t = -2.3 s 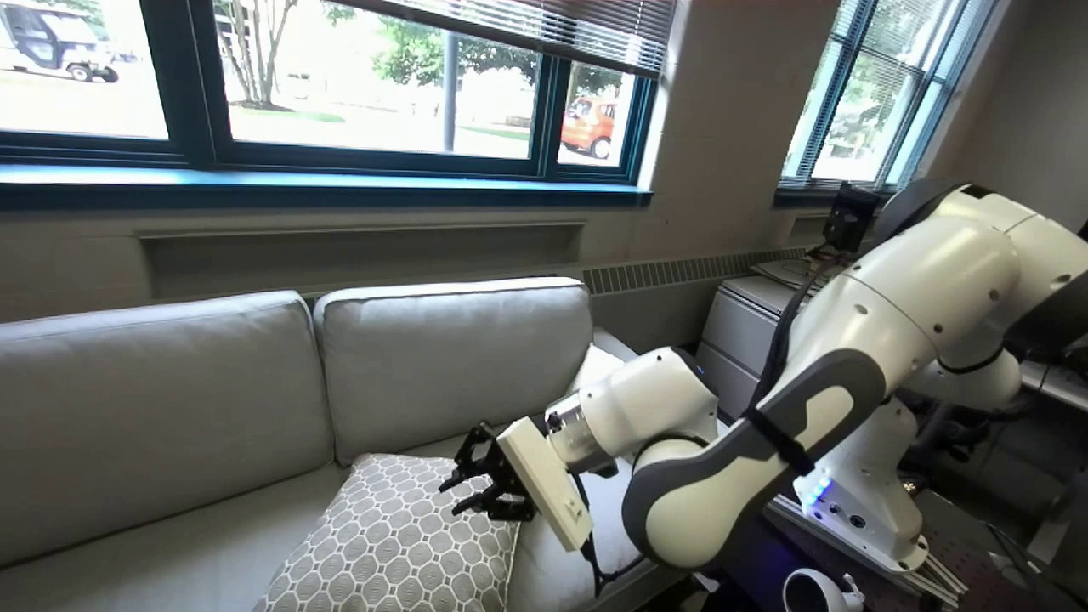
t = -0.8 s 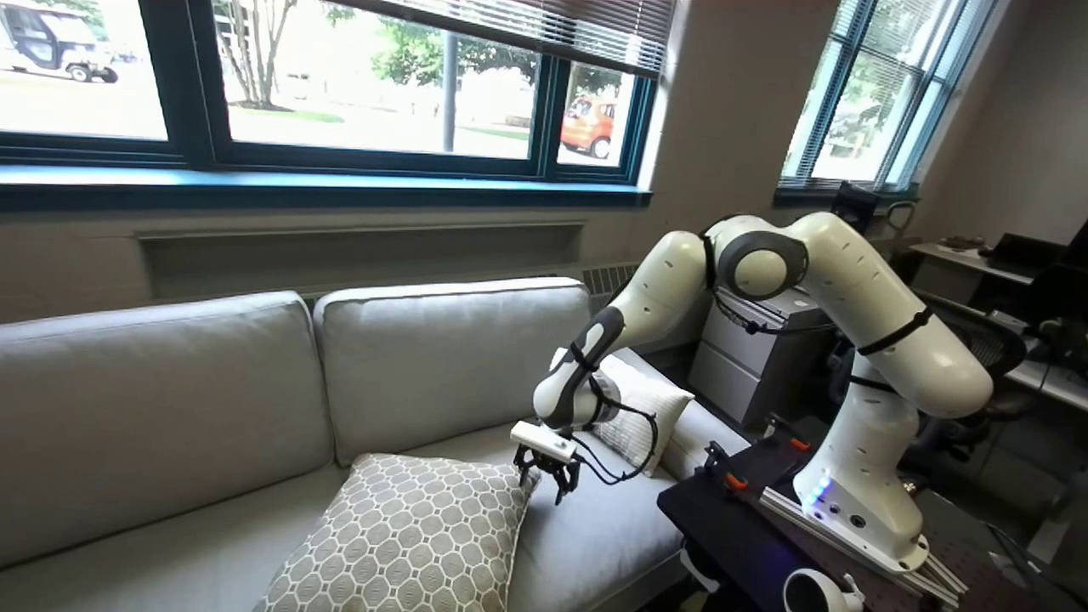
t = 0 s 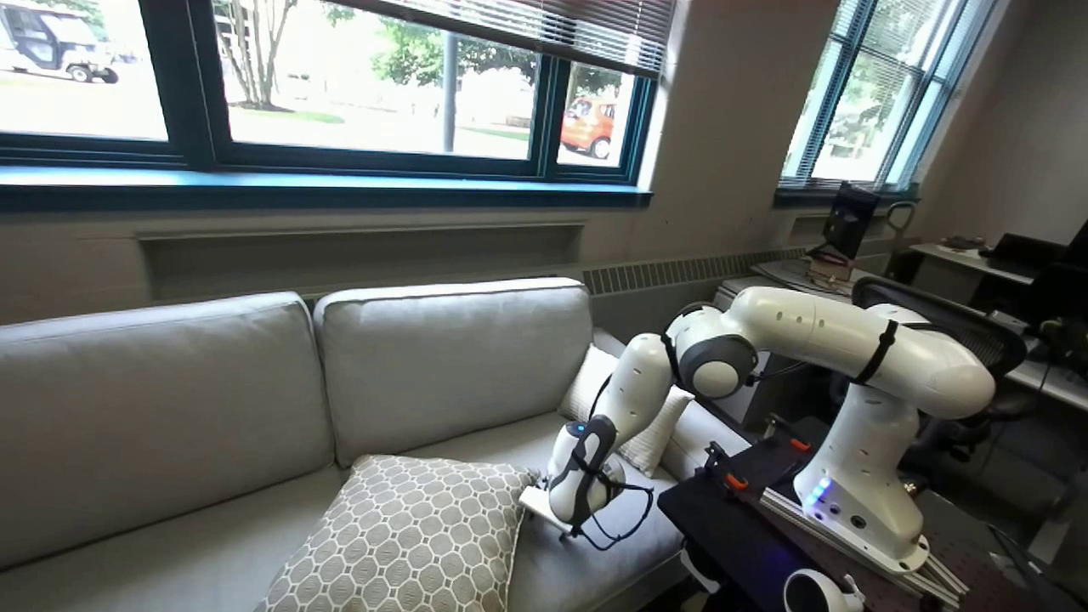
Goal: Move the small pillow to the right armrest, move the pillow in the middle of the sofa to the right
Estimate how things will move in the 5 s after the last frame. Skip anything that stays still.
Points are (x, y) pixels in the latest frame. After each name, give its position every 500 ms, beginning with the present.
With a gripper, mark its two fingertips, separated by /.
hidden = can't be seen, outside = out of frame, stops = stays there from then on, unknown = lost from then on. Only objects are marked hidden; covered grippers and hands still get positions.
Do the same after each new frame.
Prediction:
gripper: (560, 533)/(532, 515) (541, 517)/(516, 494) (566, 529)/(541, 503) (560, 510)/(537, 484) (528, 488)/(506, 461) (527, 498)/(506, 471) (524, 506)/(503, 480) (529, 515)/(507, 490) (563, 529)/(537, 506) (558, 531)/(531, 508) (546, 512)/(520, 488)

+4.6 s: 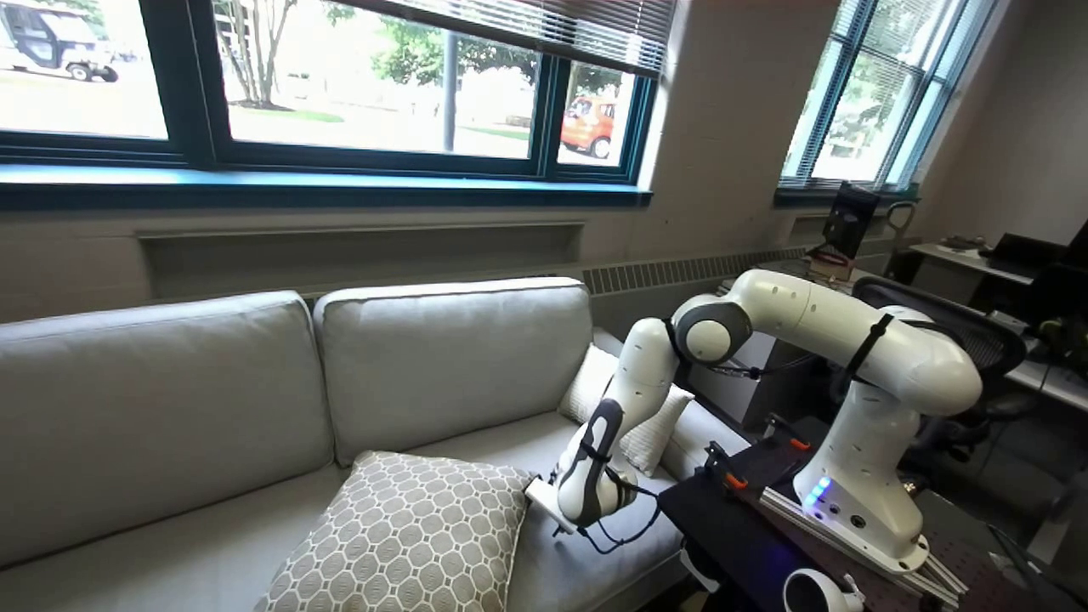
gripper: (554, 529)/(528, 506) (547, 509)/(521, 485) (568, 509)/(542, 482) (559, 511)/(534, 483) (533, 504)/(509, 478) (537, 490)/(517, 465) (527, 476)/(508, 450) (522, 477)/(509, 458) (517, 476)/(513, 471) (517, 480)/(515, 477) (510, 472)/(507, 469)

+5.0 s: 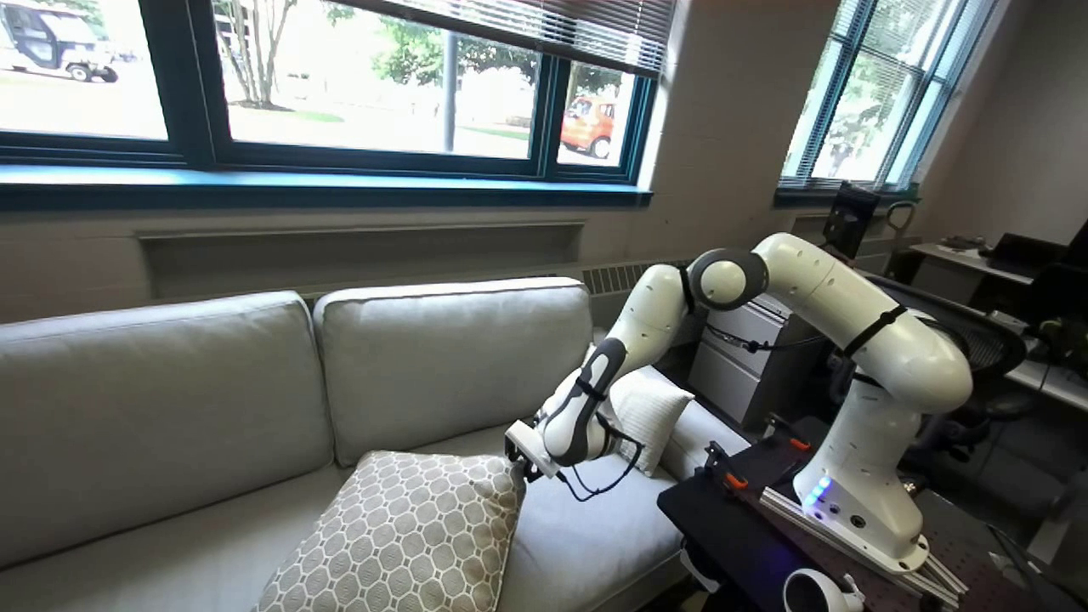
grey patterned pillow: (405, 546) (408, 530) (452, 500) (498, 470) (549, 468) (563, 458) (563, 445) (602, 413) (632, 391) (625, 389) (618, 382)
gripper: (510, 472)/(507, 469) (501, 413)/(499, 409) (521, 360)/(519, 356) (566, 343)/(565, 339) (620, 346)/(619, 343) (633, 345)/(631, 342) (619, 328)/(617, 324) (645, 303)/(643, 300) (669, 287)/(667, 284) (646, 281)/(644, 278) (640, 273)/(637, 271)

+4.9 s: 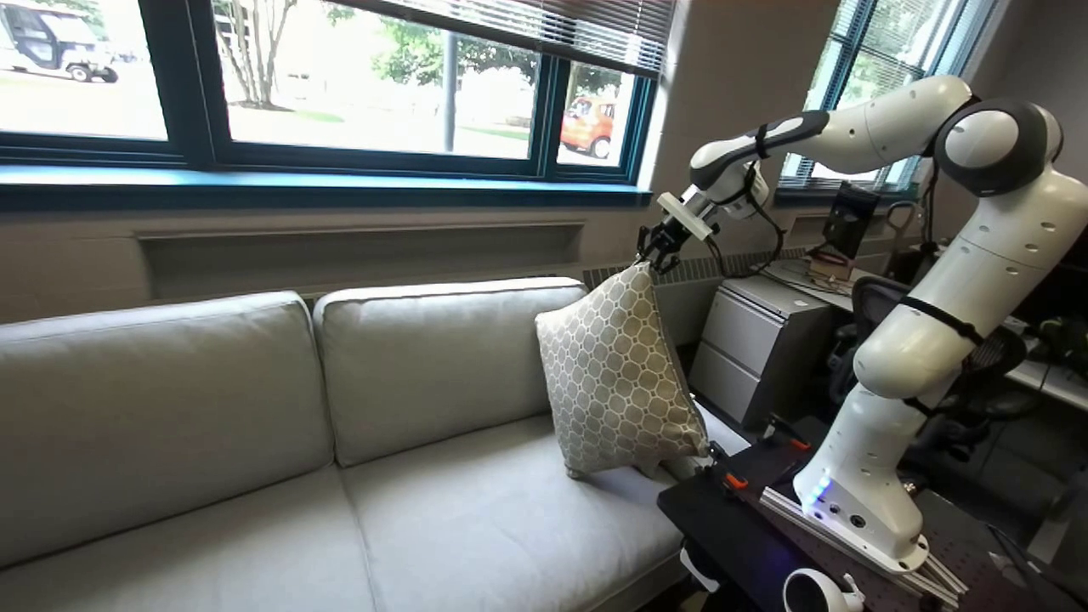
grey patterned pillow: (617, 381) (625, 391) (624, 397) stops
gripper: (637, 272)/(634, 270) (660, 294)/(657, 292) (636, 317)/(633, 315) (607, 321)/(604, 320) (602, 331)/(600, 329) (598, 332)/(596, 331) (605, 331)/(595, 325) (614, 334)/(600, 320) (618, 339)/(611, 323) (620, 339)/(615, 322) (626, 333)/(622, 314)

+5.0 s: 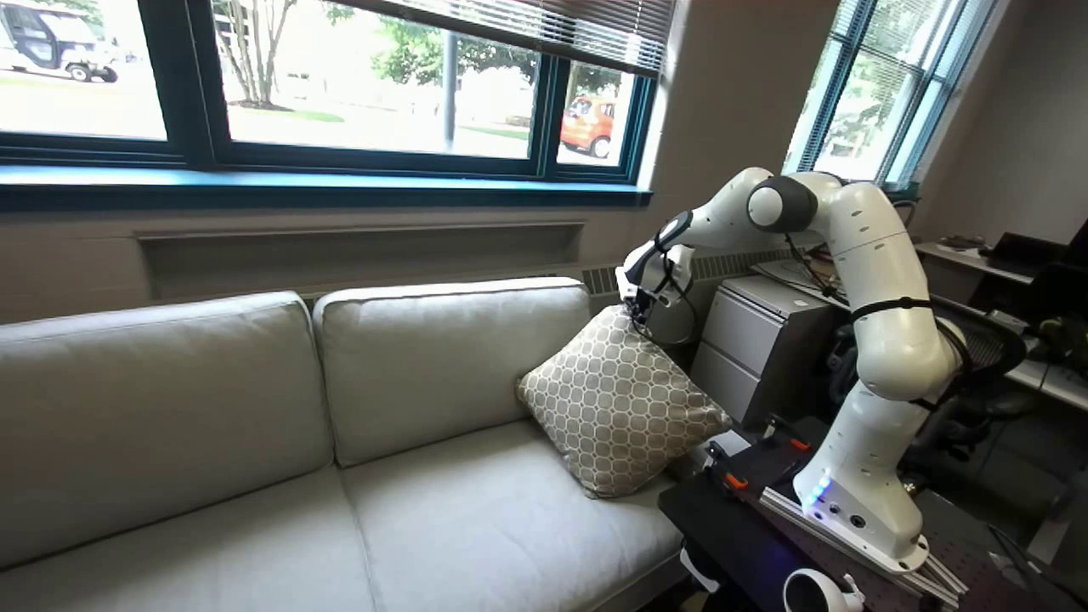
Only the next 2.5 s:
gripper: (626, 333)/(622, 314) (637, 339)/(630, 319) (632, 335)/(623, 317) (609, 314)/(602, 296) (628, 327)/(621, 310) (633, 330)/(627, 313)

